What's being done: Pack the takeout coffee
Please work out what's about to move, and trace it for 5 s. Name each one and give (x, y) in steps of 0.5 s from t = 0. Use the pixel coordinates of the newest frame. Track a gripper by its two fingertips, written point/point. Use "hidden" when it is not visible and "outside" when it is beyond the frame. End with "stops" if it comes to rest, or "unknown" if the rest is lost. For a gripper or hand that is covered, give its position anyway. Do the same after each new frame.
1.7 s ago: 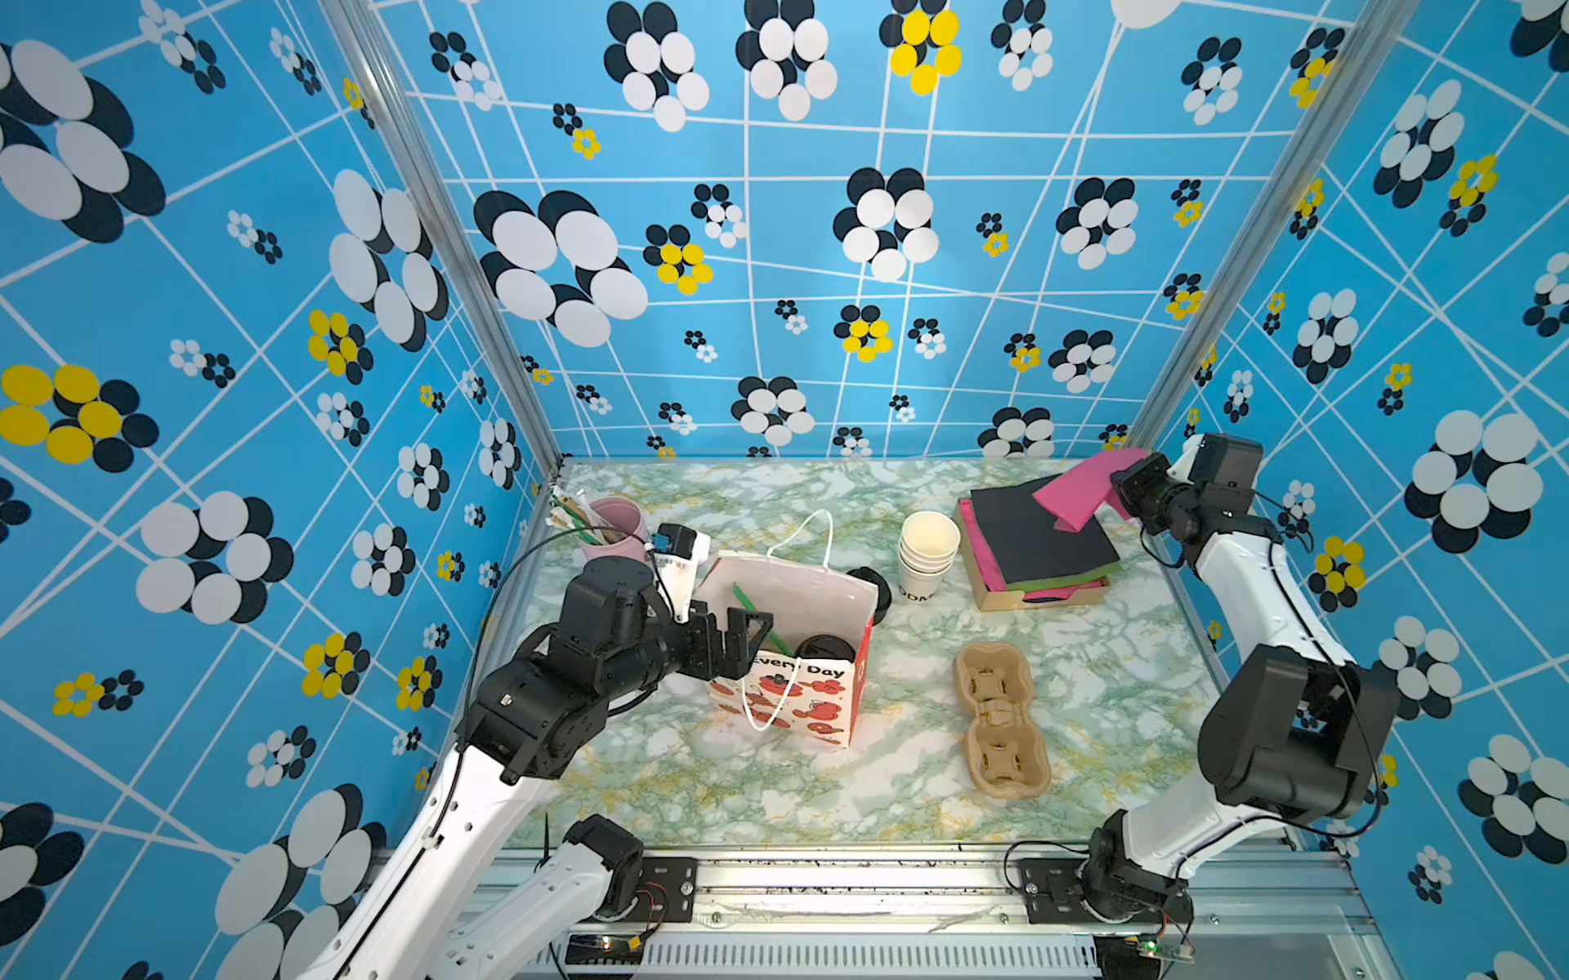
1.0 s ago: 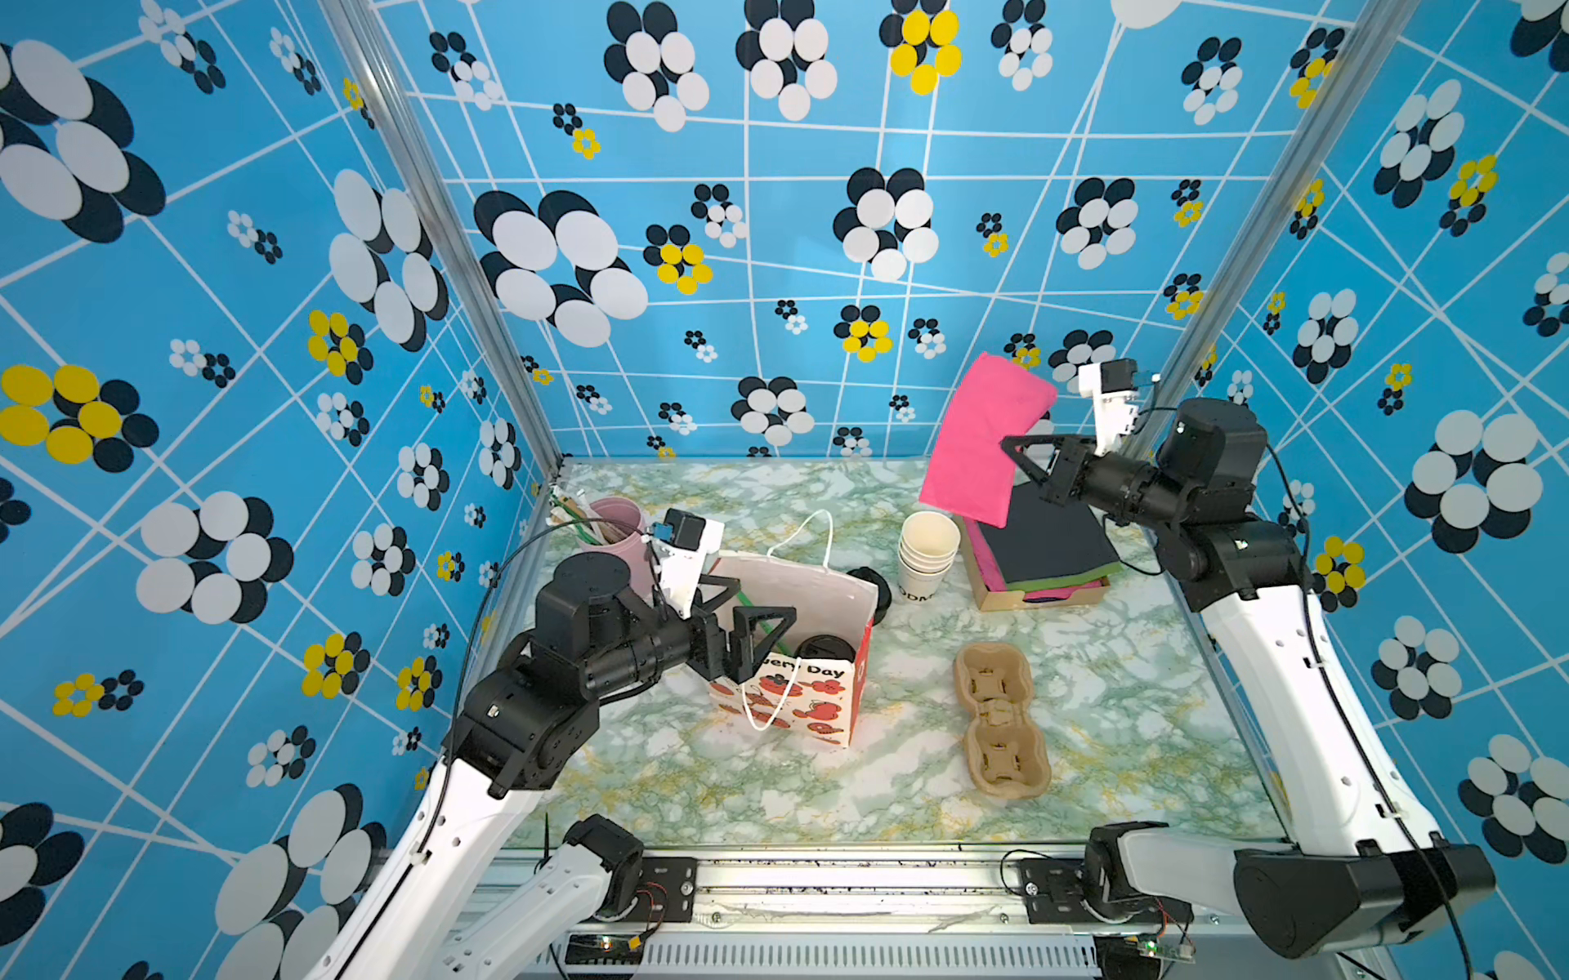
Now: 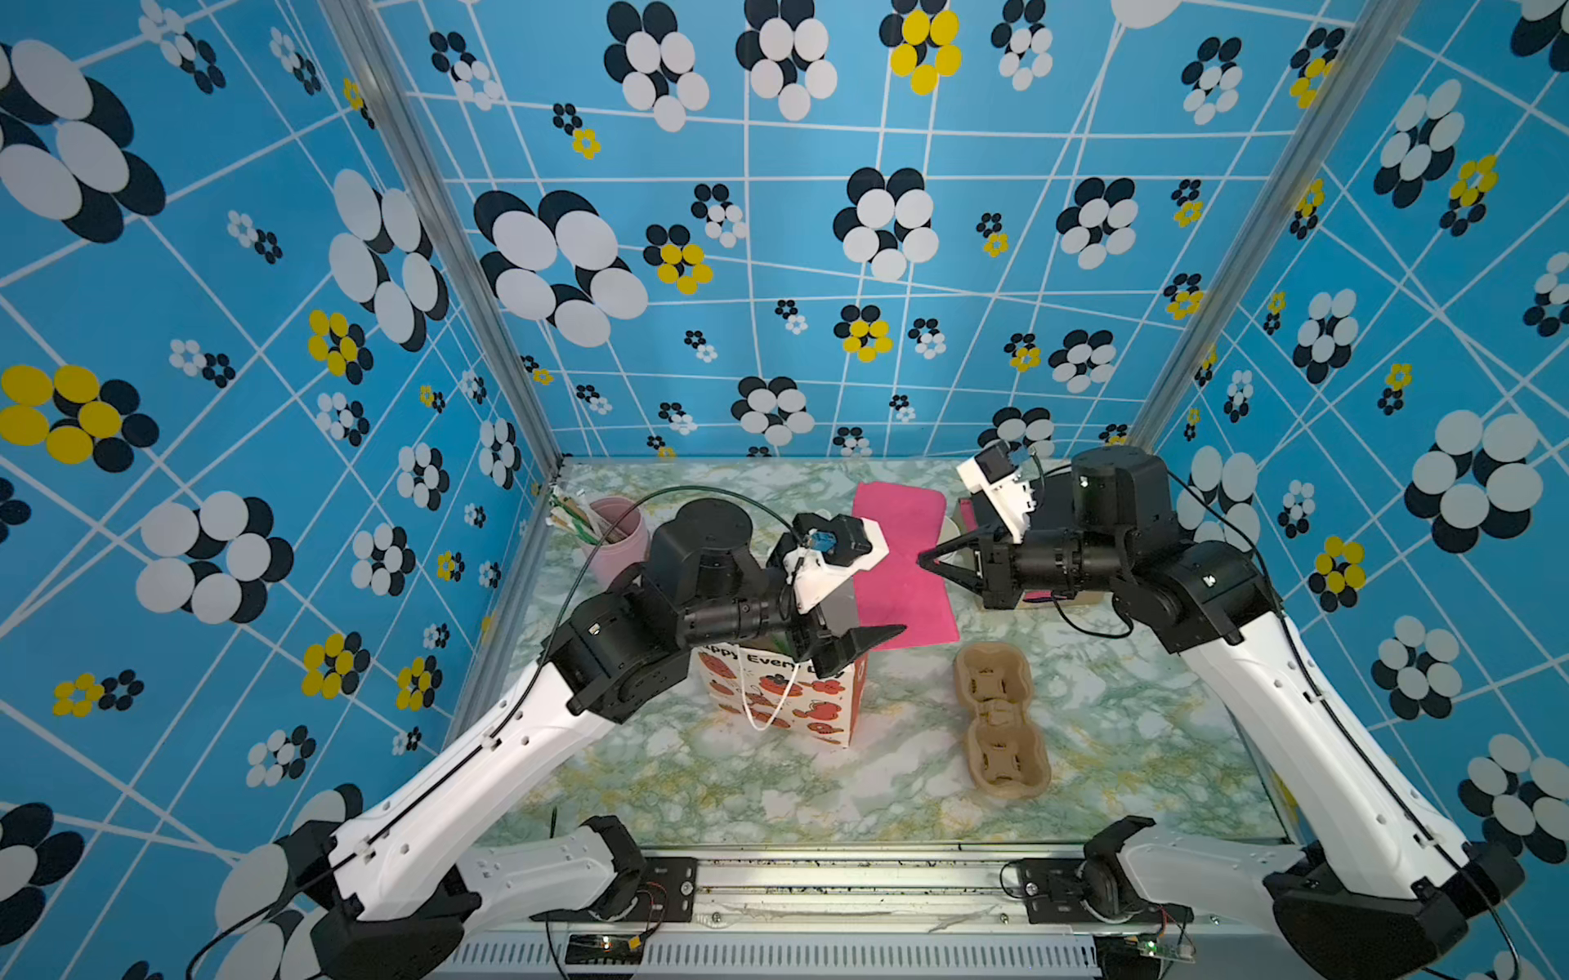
pink napkin: (902, 563) (904, 598) (903, 621) (904, 637) (909, 647) (913, 642) (896, 630) (811, 608) (757, 609) (749, 615) (754, 627)
robot's left gripper: (869, 540)/(902, 622) (900, 540)/(922, 618) (906, 548)/(923, 620) (913, 566)/(922, 631) (921, 592)/(924, 637) (922, 603)/(923, 619) (913, 601)/(913, 603) (836, 559)/(836, 561) (777, 565)/(777, 567) (770, 586)/(771, 587) (772, 607)/(773, 608)
robot's right gripper: (920, 561)/(921, 560) (919, 569)/(919, 568) (916, 580)/(916, 579) (915, 595)/(916, 594) (912, 603)/(912, 602) (912, 605)/(913, 604) (924, 606)/(932, 588) (941, 592)/(970, 552) (934, 592)/(966, 555) (932, 599)/(965, 564) (930, 602)/(963, 568)

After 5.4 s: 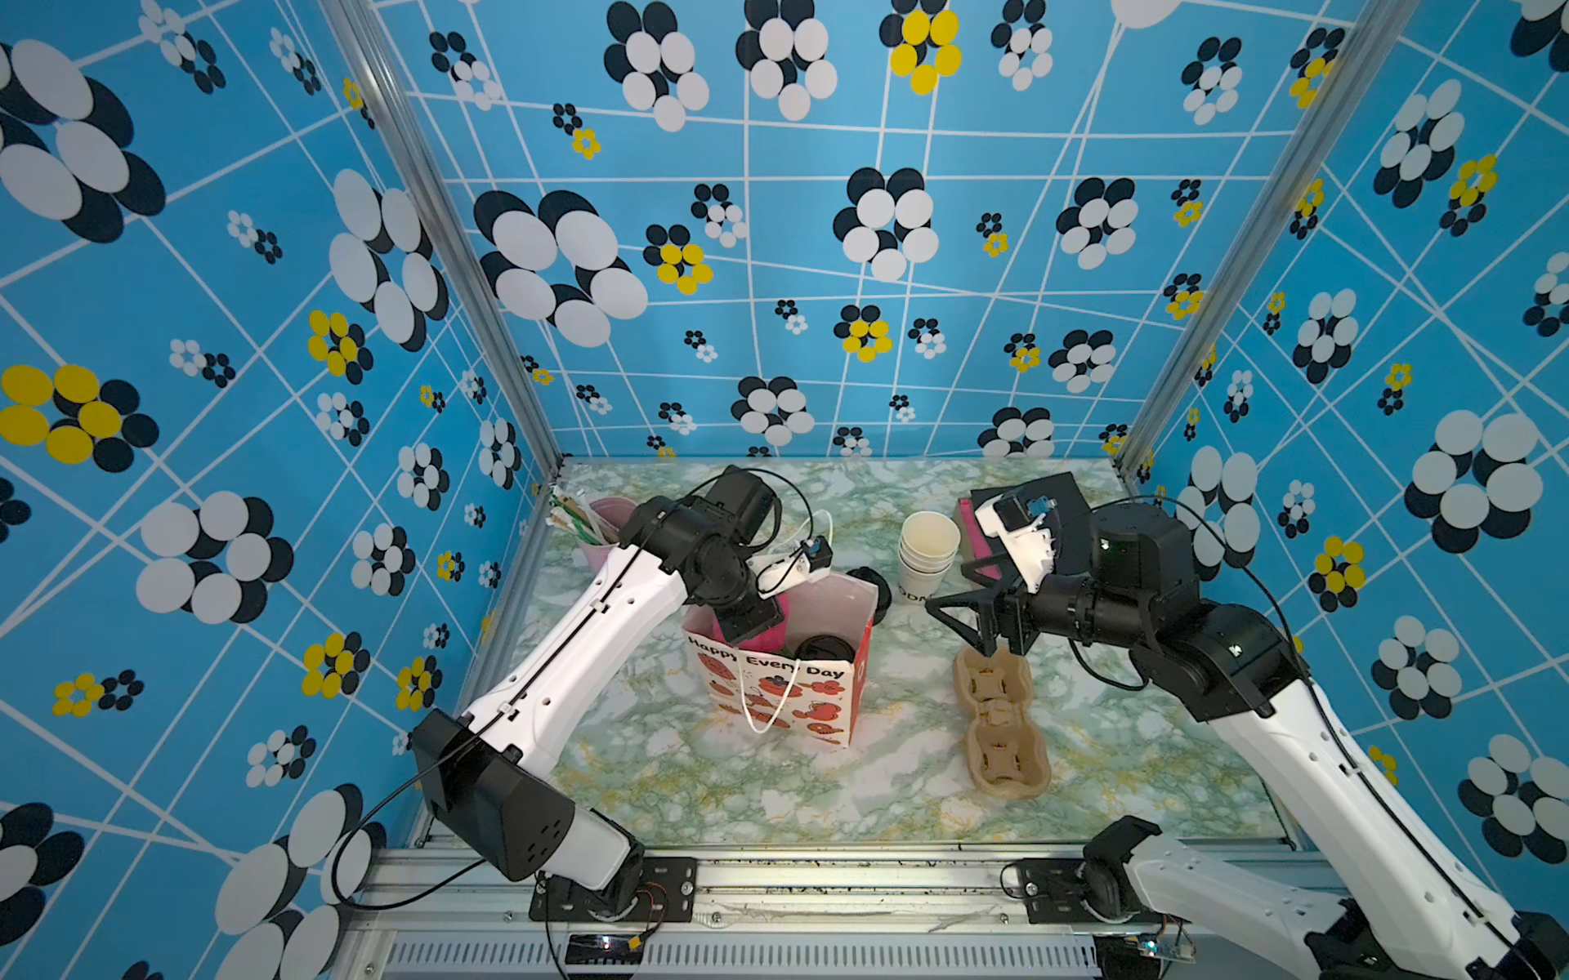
robot's left gripper: (772, 614)/(773, 616) (773, 627)/(773, 628) (771, 604)/(785, 632) (758, 548)/(794, 605) (686, 535)/(751, 576) (695, 541)/(757, 576) (698, 541)/(759, 575) (697, 544)/(758, 577) (670, 545)/(736, 567) (608, 571)/(670, 561) (588, 600)/(643, 574)
robot's right gripper: (928, 605)/(961, 572) (925, 609)/(958, 575) (924, 609)/(957, 576) (923, 608)/(957, 576) (878, 653)/(916, 612) (852, 709)/(896, 661) (845, 675)/(897, 636) (860, 662)/(916, 625) (875, 663)/(934, 627) (922, 637)/(988, 602) (1022, 600)/(1094, 602)

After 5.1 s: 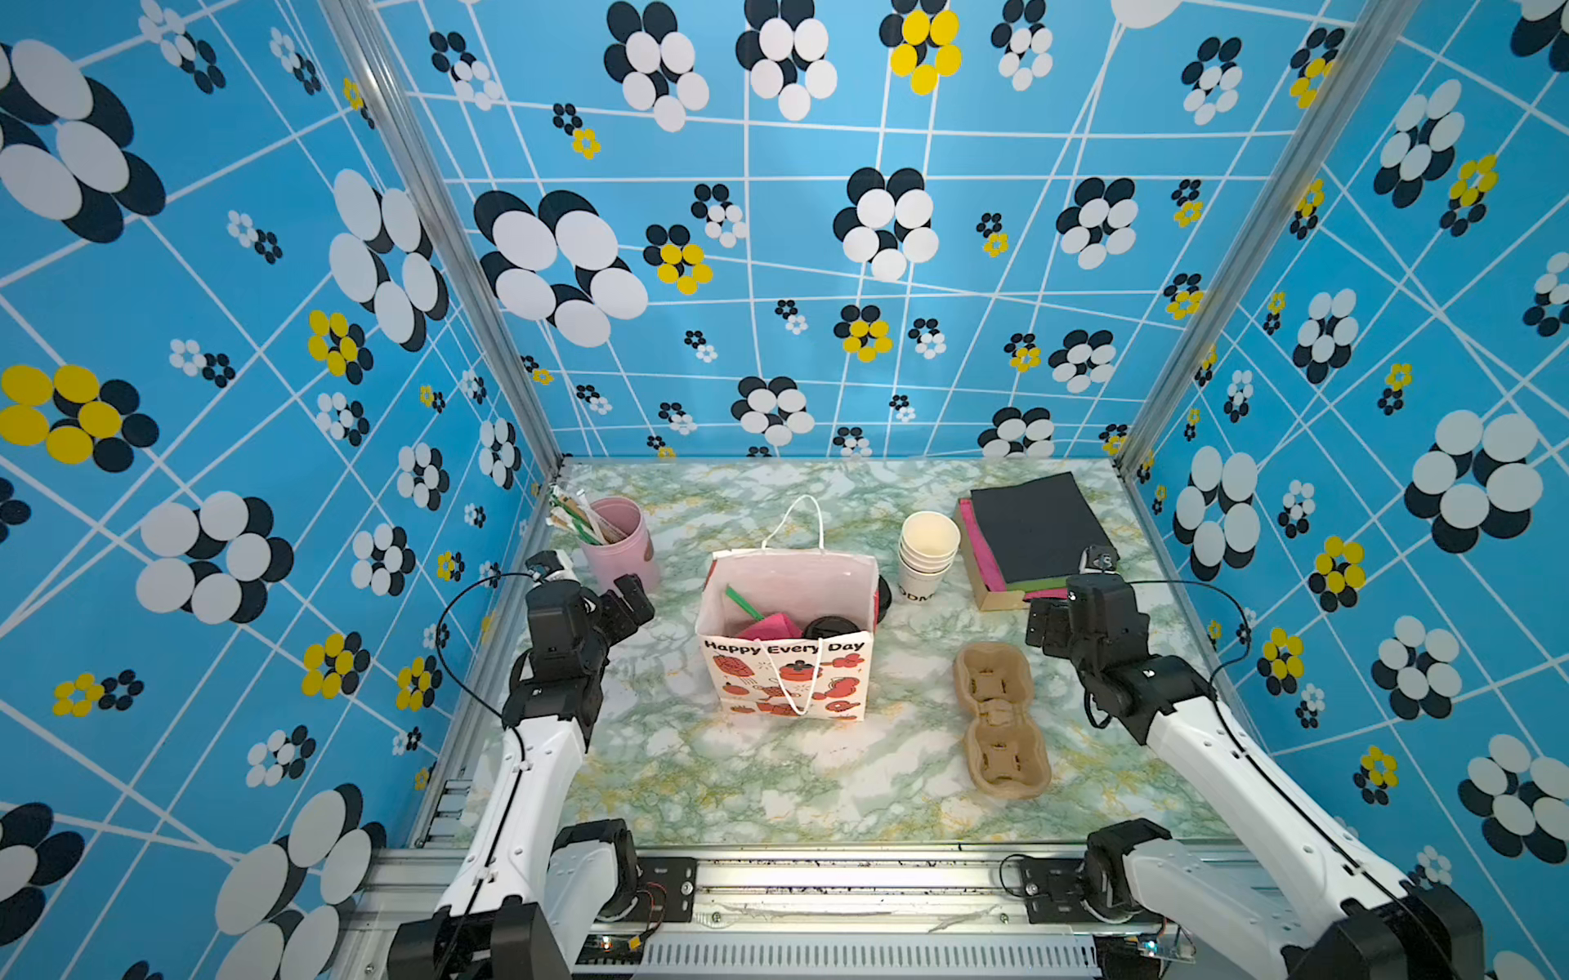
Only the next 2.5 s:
robot's left gripper: (580, 605)/(634, 576) (567, 616)/(621, 587) (579, 604)/(637, 585) (602, 595)/(661, 586) (613, 587)/(672, 582) (614, 589)/(672, 584)
robot's right gripper: (1041, 607)/(1113, 618) (1058, 605)/(1124, 621) (1034, 582)/(1097, 590) (1021, 589)/(1082, 595) stops

